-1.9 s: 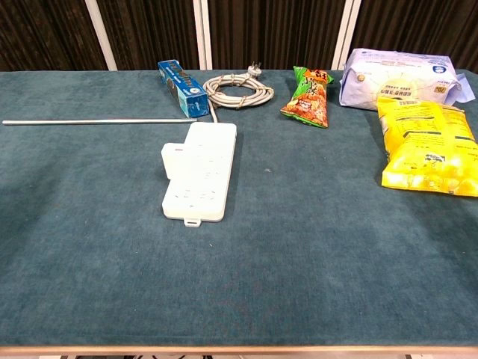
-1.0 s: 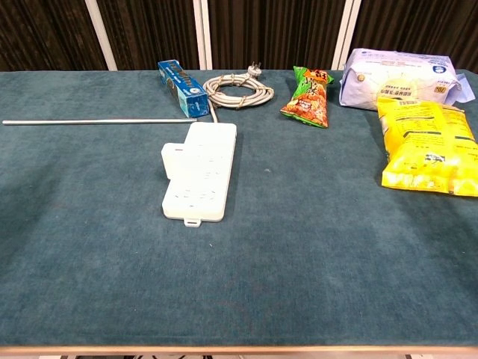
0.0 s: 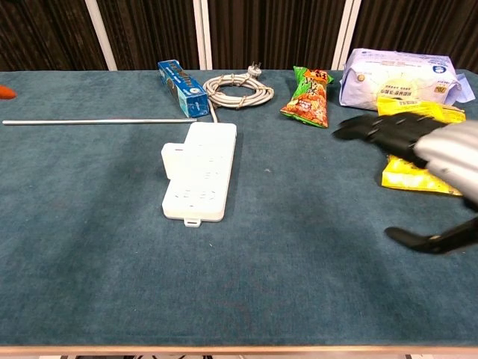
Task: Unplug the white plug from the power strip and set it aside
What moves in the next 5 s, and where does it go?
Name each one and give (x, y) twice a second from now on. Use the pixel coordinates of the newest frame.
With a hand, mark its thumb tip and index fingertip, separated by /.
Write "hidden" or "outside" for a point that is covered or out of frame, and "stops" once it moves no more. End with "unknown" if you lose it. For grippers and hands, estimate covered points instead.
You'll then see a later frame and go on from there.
left robot hand: (14, 95)/(11, 0) (79, 85)/(90, 0) (108, 88)/(129, 6) (132, 98)/(158, 28) (149, 116)/(178, 49) (158, 128)/(190, 65) (180, 144)/(212, 90) (179, 159)/(204, 116) (178, 170)/(197, 137) (180, 180)/(194, 149) (181, 182)/(192, 152)
right robot hand: (387, 232)/(334, 135) (273, 277)/(214, 189) (227, 251)/(181, 207) (193, 248)/(149, 209) (178, 246)/(138, 209) (180, 239)/(143, 202) (184, 247)/(148, 210) (185, 249)/(148, 213) stops

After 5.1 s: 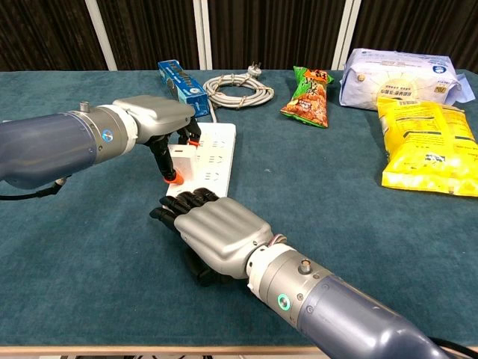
white plug: (181, 162) (183, 161) (184, 161) (187, 159) (192, 156) (190, 157) (192, 155) (192, 155) (196, 155) stops
white power strip: (202, 171) (203, 171) (204, 171) (205, 170) (208, 168) (207, 168) (210, 168) (211, 169) (213, 169) stops
left robot hand: (181, 182)/(191, 153) (184, 181)/(194, 151) (184, 181)/(194, 151) (186, 179)/(195, 148) (189, 174)/(198, 143) (188, 173)/(194, 143) (189, 167)/(194, 138) (189, 165)/(194, 138) (191, 164)/(199, 137) stops

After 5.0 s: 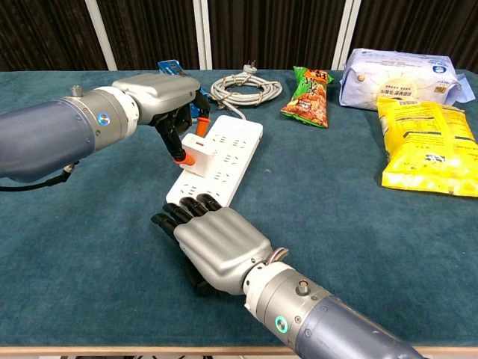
white plug: (197, 155) (196, 156) (197, 156) (202, 151) (199, 131) (184, 109) (161, 120) (140, 139) (121, 156) (142, 174) (139, 191)
left robot hand: (193, 162)/(200, 136) (192, 162)/(198, 138) (194, 162)/(199, 137) (200, 158)/(206, 132) (198, 139)/(202, 114) (182, 118)/(185, 91) (159, 129)/(161, 102) (137, 148)/(141, 123) (110, 160)/(117, 129) (90, 155)/(106, 93) (49, 156)/(61, 84)
right robot hand: (185, 260)/(152, 218) (184, 263)/(150, 221) (182, 266)/(148, 223) (181, 268)/(146, 226) (178, 270)/(143, 228) (176, 268)/(140, 227) (191, 206)/(155, 163) (249, 159)/(214, 116) (303, 137)/(271, 93) (369, 125)/(343, 69) (438, 117)/(416, 55)

